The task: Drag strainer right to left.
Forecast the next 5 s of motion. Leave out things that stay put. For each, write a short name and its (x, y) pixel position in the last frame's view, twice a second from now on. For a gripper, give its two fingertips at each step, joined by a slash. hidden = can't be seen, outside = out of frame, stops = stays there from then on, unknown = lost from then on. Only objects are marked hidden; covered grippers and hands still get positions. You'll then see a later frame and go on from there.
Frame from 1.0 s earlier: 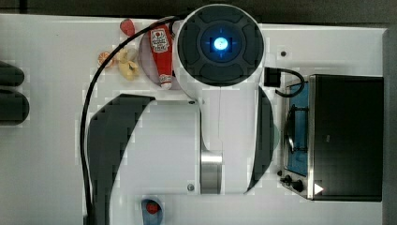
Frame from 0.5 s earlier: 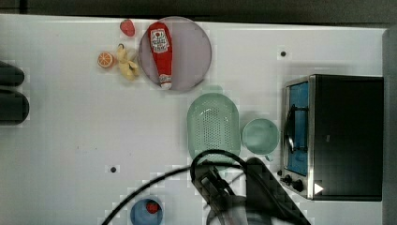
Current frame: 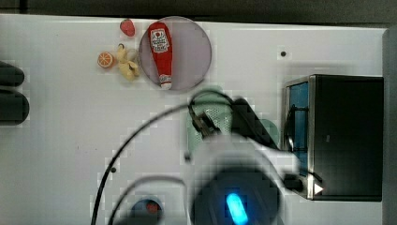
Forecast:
green oval strainer: (213, 128) (213, 128) (213, 128) (210, 127) (198, 126) (188, 127) (172, 130) (145, 125) (123, 124) (104, 126) (87, 127)
gripper: (231, 165)/(207, 128) (209, 164)/(200, 137) (206, 146)/(203, 119) (205, 151)/(203, 126) (191, 150)/(189, 127) (177, 147)/(176, 123) (156, 151)/(156, 126) (127, 142)/(126, 117) (106, 147)/(105, 122) (91, 147)/(91, 122) (74, 148)/(75, 123)

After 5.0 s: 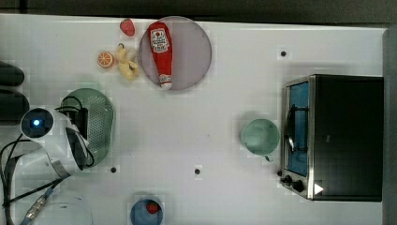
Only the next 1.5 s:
green oval strainer: (87, 127) (84, 128) (81, 128) (79, 129)
gripper: (74, 147)/(75, 123) (67, 149)/(67, 124) (72, 154)/(67, 128) (103, 102)/(83, 65)

